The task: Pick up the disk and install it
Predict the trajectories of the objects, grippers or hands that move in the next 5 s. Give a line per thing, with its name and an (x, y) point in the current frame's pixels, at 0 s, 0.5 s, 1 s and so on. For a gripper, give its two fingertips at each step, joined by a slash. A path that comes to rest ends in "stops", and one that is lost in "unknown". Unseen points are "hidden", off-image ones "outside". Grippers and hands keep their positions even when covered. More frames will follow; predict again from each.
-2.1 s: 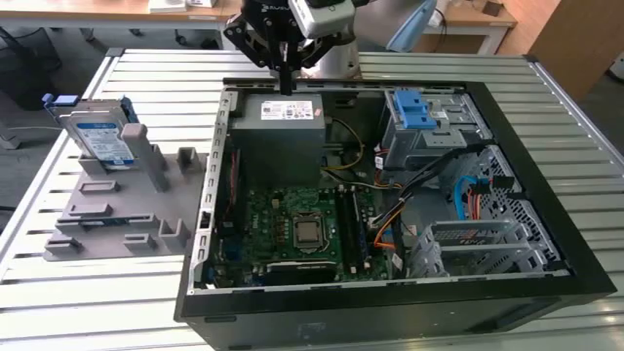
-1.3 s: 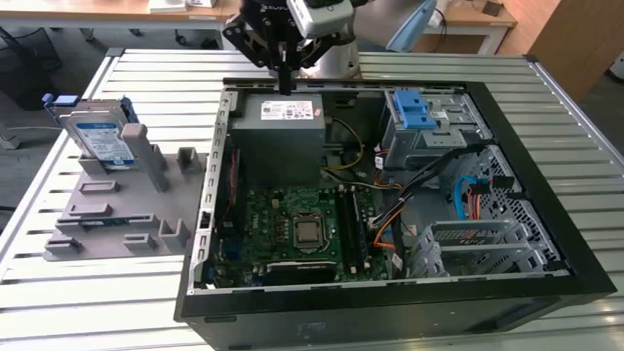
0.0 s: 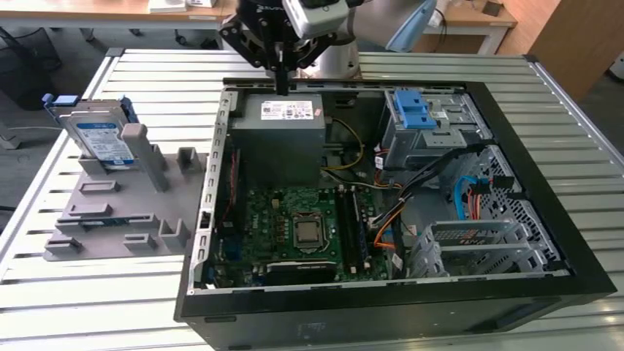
gripper: (284, 93)/(284, 93) (279, 93)/(279, 93) (274, 92)/(274, 92) (268, 91)/(267, 91) (261, 91)/(260, 91) (253, 91)/(253, 91) (245, 91)/(245, 91) (237, 90)/(237, 90) (236, 90)/(235, 90) stops

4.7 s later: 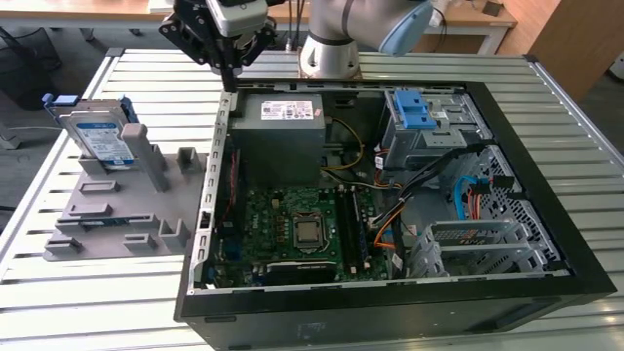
gripper: (234, 90)/(233, 90) (230, 90)/(229, 90) (226, 91)/(225, 91) (221, 91)/(221, 91) (217, 91)/(216, 91) (213, 91)/(213, 91) (209, 91)/(208, 91) (204, 91)/(204, 91) (199, 92)/(199, 92) (195, 92)/(195, 92) (190, 92)/(190, 92)

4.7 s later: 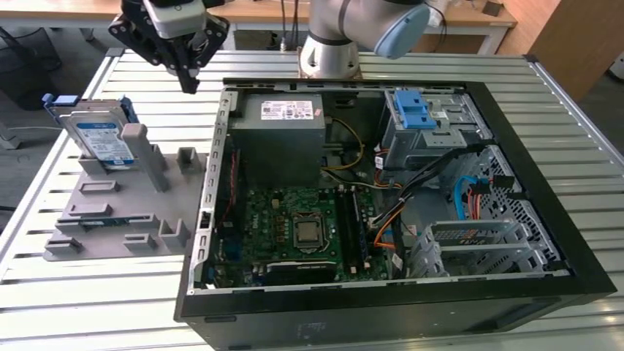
gripper: (193, 92)/(193, 92) (188, 92)/(188, 92) (183, 92)/(183, 92) (175, 90)/(174, 90) (162, 89)/(162, 89) (152, 89)/(152, 89) (148, 88)/(148, 88) (143, 86)/(143, 86) (136, 86)/(135, 85) (131, 86)/(130, 86) (130, 86)/(130, 86)

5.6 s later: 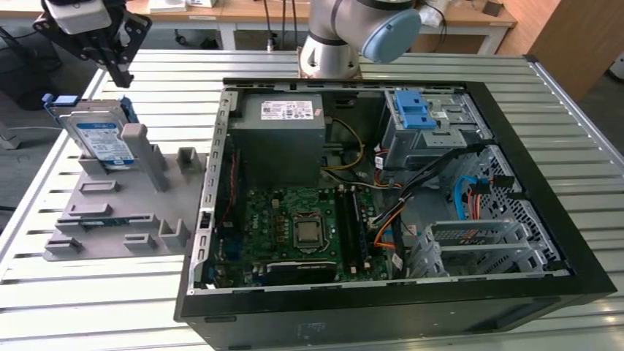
gripper: (127, 87)/(127, 87) (123, 87)/(123, 87) (121, 88)/(121, 88) (121, 88)/(120, 88) (121, 88)/(120, 88) (117, 88)/(117, 88) (110, 88)/(109, 88) (100, 89)/(100, 89) (88, 90)/(88, 90) (79, 92)/(78, 92) (71, 93)/(71, 93)

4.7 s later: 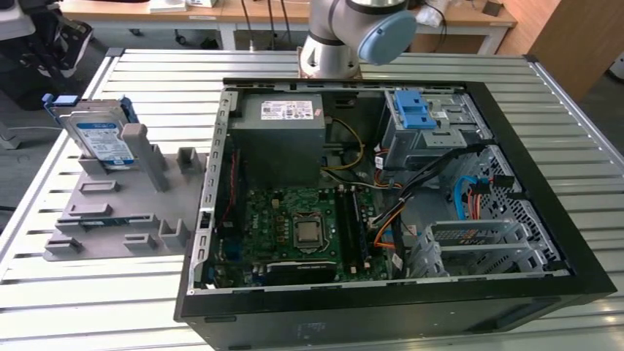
gripper: (75, 92)/(75, 92) (69, 93)/(69, 93) (65, 93)/(64, 93) stops

